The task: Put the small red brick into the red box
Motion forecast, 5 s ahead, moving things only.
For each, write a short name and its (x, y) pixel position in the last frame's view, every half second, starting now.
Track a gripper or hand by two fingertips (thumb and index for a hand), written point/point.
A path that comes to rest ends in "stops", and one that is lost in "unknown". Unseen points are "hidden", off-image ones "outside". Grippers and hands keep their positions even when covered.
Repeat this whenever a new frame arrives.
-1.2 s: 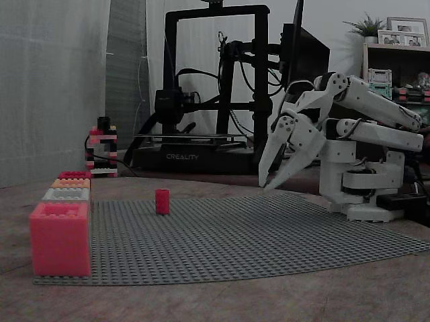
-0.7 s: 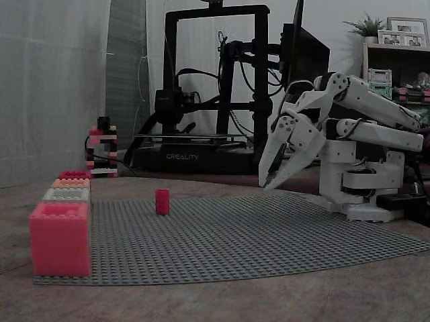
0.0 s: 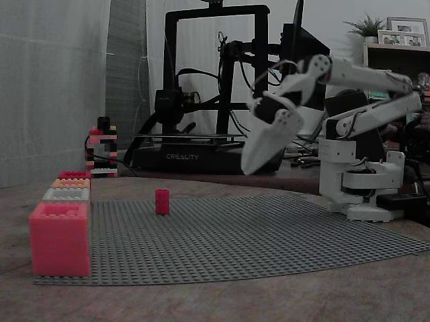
small red brick: (162, 202) (162, 202) (162, 202) (162, 202) (154, 193) (135, 172) (111, 158) (90, 160) (83, 167) hidden hidden
human hand: outside (407, 117)/(408, 108) (400, 115)/(401, 105) (397, 114)/(399, 105) (397, 114)/(398, 105) (396, 114)/(397, 105) (393, 114)/(394, 105) (389, 115)/(390, 106) (387, 116)/(388, 107) outside outside
gripper: (247, 175)/(247, 175) (209, 173)/(208, 172) (182, 182)/(170, 184) (174, 194)/(161, 195) (170, 198)/(159, 199) (160, 194)/(158, 194) (110, 142)/(107, 139) (91, 161)/(89, 158) (85, 170)/(76, 162) (88, 164)/(85, 161) (144, 137)/(144, 137)

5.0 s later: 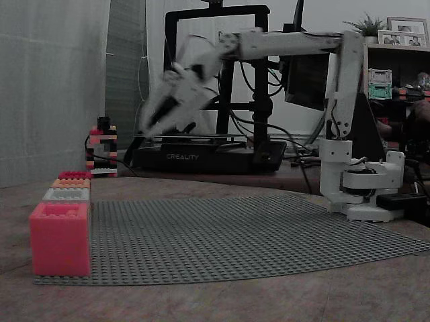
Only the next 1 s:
gripper: (144, 137)/(144, 137) (242, 189)/(242, 189) (267, 194)/(267, 194)

